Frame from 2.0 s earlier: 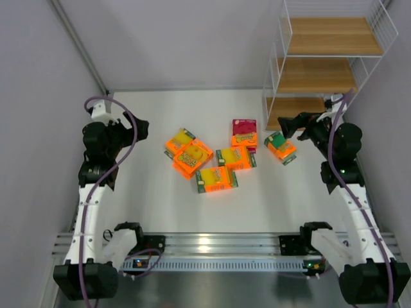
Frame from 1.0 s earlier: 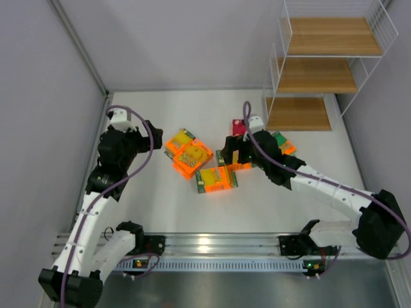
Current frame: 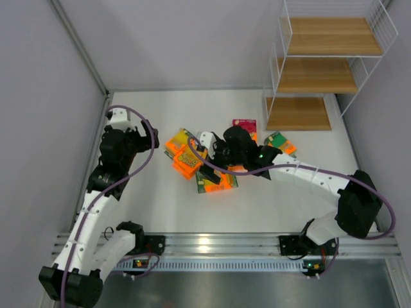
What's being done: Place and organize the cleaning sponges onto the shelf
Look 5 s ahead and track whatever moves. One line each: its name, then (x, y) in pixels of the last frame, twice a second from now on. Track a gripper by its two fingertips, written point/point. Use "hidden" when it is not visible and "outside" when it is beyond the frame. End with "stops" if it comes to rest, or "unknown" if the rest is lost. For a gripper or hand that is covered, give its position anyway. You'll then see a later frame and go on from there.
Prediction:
yellow sponge pack with orange wrapper: (216, 180) (216, 180) (216, 180) (216, 180) (216, 180) (217, 141) (297, 49) (335, 9) (322, 14) (307, 20) (307, 23)
robot's left gripper: (134, 133)/(157, 130) (130, 134)/(154, 130) (131, 136)/(155, 132) (132, 136)/(155, 133) (131, 136)/(155, 133) (127, 135)/(151, 131) (124, 136)/(148, 130) (126, 137)/(150, 131) stops
robot's right gripper: (201, 176)/(207, 154) (200, 180)/(201, 159) (205, 182)/(206, 162) (206, 187)/(207, 167) (207, 189)/(209, 172) (202, 146)/(214, 131) (286, 31)/(312, 29) outside outside (301, 0)/(323, 3) (297, 6)/(326, 9)

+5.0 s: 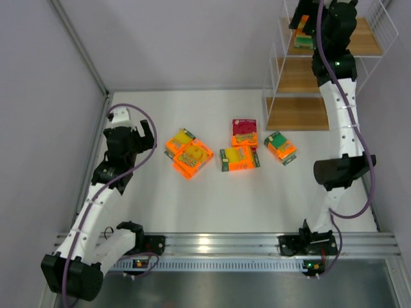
yellow sponge pack with orange wrapper: (307, 23) (308, 24) (309, 24) (310, 24) (308, 24) (298, 23) (293, 24) stops
robot's left gripper: (128, 139)/(151, 133) (128, 138)/(151, 132) (131, 137)/(154, 132) (130, 137)/(153, 132) (127, 137)/(150, 132) (125, 137)/(149, 132) (127, 136)/(150, 132) (134, 136)/(157, 133) (140, 137)/(162, 132) (143, 140)/(164, 135) (141, 141)/(163, 136)
robot's right gripper: (296, 7)/(326, 10) (298, 5)/(329, 6) outside (354, 15)/(354, 15) (338, 11)/(338, 11) (315, 13)/(319, 13) (309, 12)/(332, 11) outside (228, 163)/(241, 143) (226, 155)/(230, 133) (231, 156)/(229, 136)

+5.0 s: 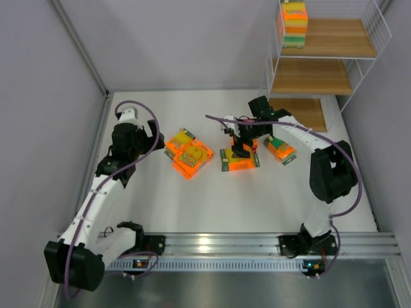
yellow sponge pack with orange wrapper: (240, 158) (240, 158) (240, 158) (239, 159) (239, 162) (241, 162) (272, 138) (308, 100) (347, 29) (351, 21) (347, 20)
robot's left gripper: (141, 141)/(163, 136) (141, 142)/(162, 137) (140, 143)/(162, 137) (140, 143)/(161, 138) (139, 142)/(160, 136) (137, 140)/(159, 134) (135, 139)/(157, 133) (138, 140)/(159, 134) (137, 139)/(158, 133) (134, 139)/(156, 132) (130, 139)/(152, 132)
robot's right gripper: (231, 157)/(229, 137) (230, 162)/(229, 143) (230, 163)/(229, 145) (229, 166)/(230, 149) (226, 168)/(230, 153) (224, 163)/(233, 152) (243, 123)/(261, 117) (302, 96)/(327, 96) (338, 8)/(371, 7) outside (335, 2)/(357, 2)

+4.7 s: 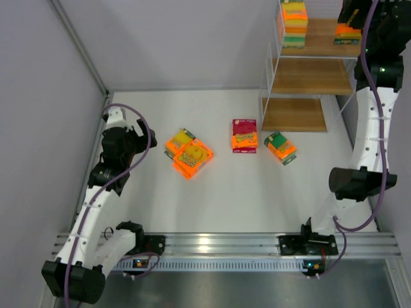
yellow sponge pack with orange wrapper: (351, 19) (343, 21) (335, 23) (328, 26) (328, 26) (328, 26) (328, 26) (325, 25) (321, 24) stops
robot's right gripper: outside (334, 0)/(356, 0) (324, 1)/(351, 1) outside outside (360, 4)/(360, 4) (349, 18)/(350, 18) (339, 25)/(345, 23) (330, 24)/(345, 21) (325, 21)/(340, 16) (327, 20)/(354, 12)

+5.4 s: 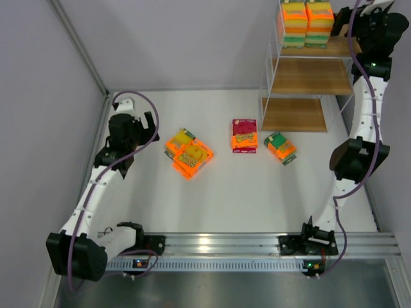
green sponge pack with orange wrapper: (281, 148) (281, 148) (281, 148) (281, 148) (281, 148) (281, 148) (279, 148) (281, 146) (284, 142) (284, 134) (281, 127)
robot's left gripper: (133, 132)/(156, 128) (138, 121)/(160, 119) (144, 120)/(166, 118) (149, 120)/(171, 120) (152, 122)/(174, 122) stops
robot's right gripper: (333, 12)/(363, 4) outside (298, 105)/(323, 97) (268, 154)/(287, 150) (266, 148)/(284, 139) (271, 147)/(289, 139) (271, 149)/(289, 143) (275, 150)/(289, 146) (280, 143)/(295, 143) (281, 133)/(296, 134) (278, 125)/(291, 129)

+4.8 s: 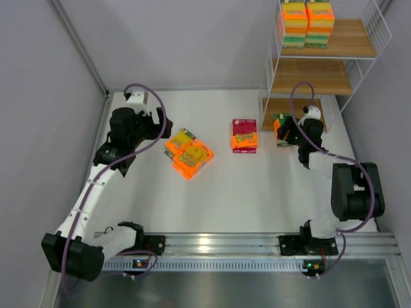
green sponge pack with orange wrapper: (283, 130) (277, 123) (280, 121) (278, 117) (272, 117) stops
robot's left gripper: (150, 122)/(172, 123) (149, 123)/(172, 123) (148, 122)/(171, 123) (146, 122)/(169, 123) (146, 122)/(169, 123) (145, 122)/(169, 122) (144, 122)/(167, 122) (154, 133)/(175, 129) (156, 147)/(172, 136) (164, 147)/(178, 135) (167, 147)/(180, 138)
robot's right gripper: (279, 129)/(293, 132) (274, 122)/(285, 127) (278, 120)/(287, 126) (276, 113)/(285, 120) (274, 113)/(286, 121) (275, 117)/(286, 124) (262, 134)/(277, 139) (223, 146)/(242, 143) (226, 153)/(246, 151) (230, 154)/(250, 152) (235, 152)/(256, 150)

